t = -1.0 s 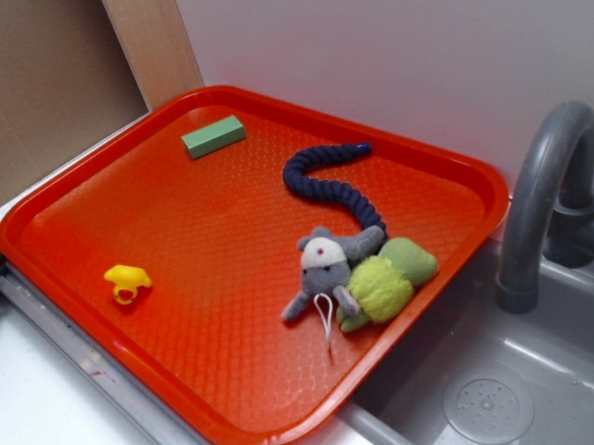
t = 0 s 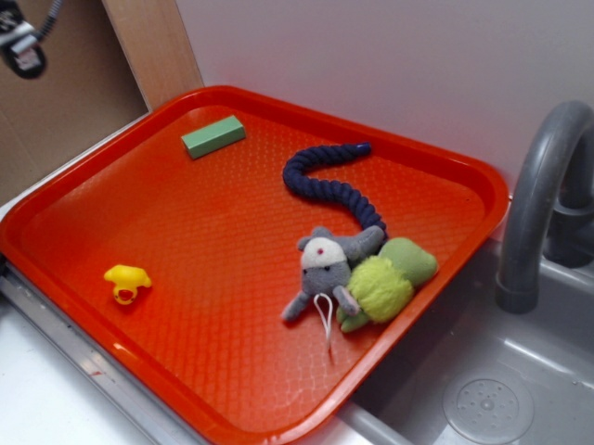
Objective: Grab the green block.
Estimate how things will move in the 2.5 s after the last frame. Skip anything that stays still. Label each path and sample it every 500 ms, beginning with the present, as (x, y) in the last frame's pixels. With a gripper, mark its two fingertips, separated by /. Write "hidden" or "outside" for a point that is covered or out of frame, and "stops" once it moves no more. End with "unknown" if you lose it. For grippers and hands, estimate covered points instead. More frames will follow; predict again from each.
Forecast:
green block: (213, 136) (213, 136) (213, 136) (213, 136) (213, 136) (177, 146)
robot's right gripper: (2, 39)/(25, 59) (84, 72)/(110, 103) (147, 96)/(171, 120) (194, 120)/(215, 144) (201, 128)/(217, 147) (149, 123)/(164, 144)

